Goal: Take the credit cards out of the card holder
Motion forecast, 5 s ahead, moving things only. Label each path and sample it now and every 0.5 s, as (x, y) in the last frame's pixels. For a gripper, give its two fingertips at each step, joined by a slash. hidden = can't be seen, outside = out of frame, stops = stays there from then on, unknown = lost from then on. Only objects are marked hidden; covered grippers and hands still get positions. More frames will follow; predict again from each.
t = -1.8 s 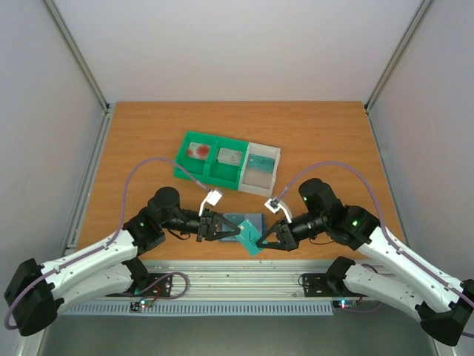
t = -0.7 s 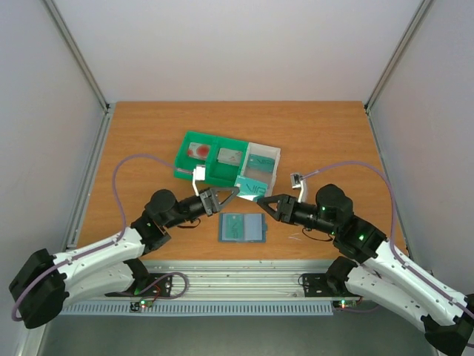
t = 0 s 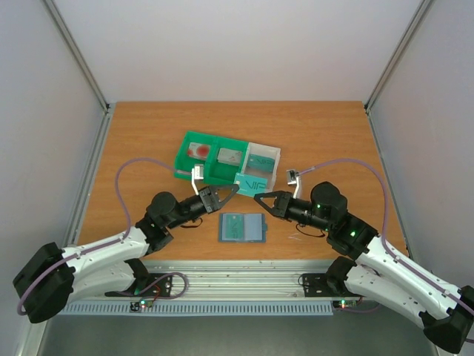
teal VIP card: (250, 185) (247, 187) (251, 190) (257, 184) (260, 173) (261, 163) stops
robot's left gripper: (238, 187)/(238, 187) (234, 189)/(234, 189) (226, 194)/(229, 194) (211, 206)/(227, 206) (201, 210)/(222, 215) (193, 210)/(217, 217) (191, 211)/(214, 218) (188, 214)/(211, 219) stops
robot's right gripper: (255, 200)/(255, 200) (256, 202)/(256, 202) (259, 204)/(259, 204) (260, 197)/(260, 197) (266, 184)/(266, 184) (268, 167)/(268, 167) (262, 166)/(262, 166) (262, 163)/(262, 163) (260, 162)/(261, 162) (260, 162)/(264, 163) (262, 158)/(268, 159)

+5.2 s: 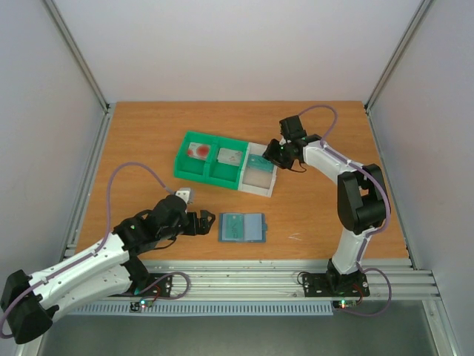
robot's left gripper: (191, 217)/(215, 218) (191, 220)/(214, 221) (209, 227)/(226, 227) (225, 232)/(235, 231) (225, 230)/(233, 229) (227, 232)/(231, 232) stops
robot's right gripper: (261, 158)/(270, 159) (262, 155)/(271, 157) (257, 183)/(266, 183) (245, 206)/(251, 205) (243, 218)/(247, 217) (239, 224)/(242, 223) (240, 229)/(244, 228) (240, 227)/(240, 227) (240, 226)/(241, 226) (242, 227)/(242, 227) (245, 225)/(245, 225)

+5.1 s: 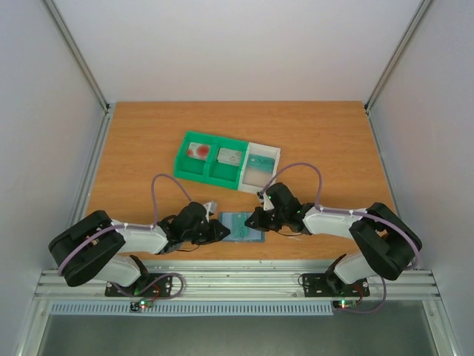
teal VIP card: (240, 225) (247, 226) (254, 224) (258, 221) (252, 224) (243, 236) (241, 236) (240, 233) (232, 203) (228, 192) (226, 185)
robot's left gripper: (228, 233)/(230, 232) (223, 234)/(225, 233) (220, 235)/(222, 235) (217, 233)/(221, 232) (213, 223)/(223, 225) (220, 229)/(226, 234) (232, 230)/(233, 232) (233, 227)/(233, 227) (223, 200)/(223, 200) (219, 189)/(219, 189) (216, 183)/(216, 183)
robot's right gripper: (246, 225)/(246, 225) (252, 225)/(252, 225) (257, 224)/(257, 224) (262, 219)/(262, 219) (257, 223)/(257, 223) (249, 234)/(249, 234) (247, 235)/(247, 235) (247, 233)/(247, 230) (240, 214)/(246, 209) (237, 199)/(241, 197) (234, 197)/(237, 196)

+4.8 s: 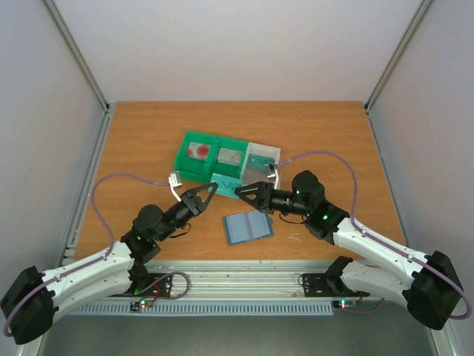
teal VIP card: (226, 186) (225, 183) (226, 183) (239, 179) (255, 165) (258, 162) stops
robot's left gripper: (217, 185)/(217, 185) (216, 182)/(216, 182) (214, 185)/(216, 182) (202, 194)/(212, 189) (193, 212)/(213, 210) (195, 219)/(216, 218) (199, 222)/(220, 221) (200, 223)/(221, 222) (205, 221)/(226, 219) stops
robot's right gripper: (235, 197)/(239, 195) (234, 197)/(236, 196) (235, 195)/(235, 195) (245, 193)/(245, 193) (261, 171)/(261, 171) (262, 169)/(262, 169) (262, 162)/(262, 162) (260, 161)/(260, 161) (260, 158)/(262, 159) (261, 160)/(265, 161) (261, 162)/(267, 163)

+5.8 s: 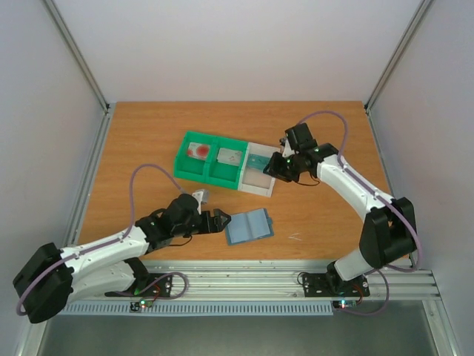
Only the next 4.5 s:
robot's left gripper: (212, 221)/(231, 219) (225, 224)/(239, 219) (229, 225)/(239, 218) (229, 224)/(239, 218) (236, 221)/(238, 219) (238, 220)/(238, 220) (231, 215)/(237, 213) (203, 197)/(225, 194) (180, 187)/(204, 190) (176, 190)/(200, 196)
robot's right gripper: (262, 174)/(269, 174) (251, 214)/(256, 212) (244, 224)/(248, 222) (244, 227)/(246, 227) (244, 227)/(245, 227) (244, 227)/(245, 227) (255, 218)/(260, 216) (269, 204)/(288, 195) (285, 195)/(313, 183) (291, 198)/(319, 186)

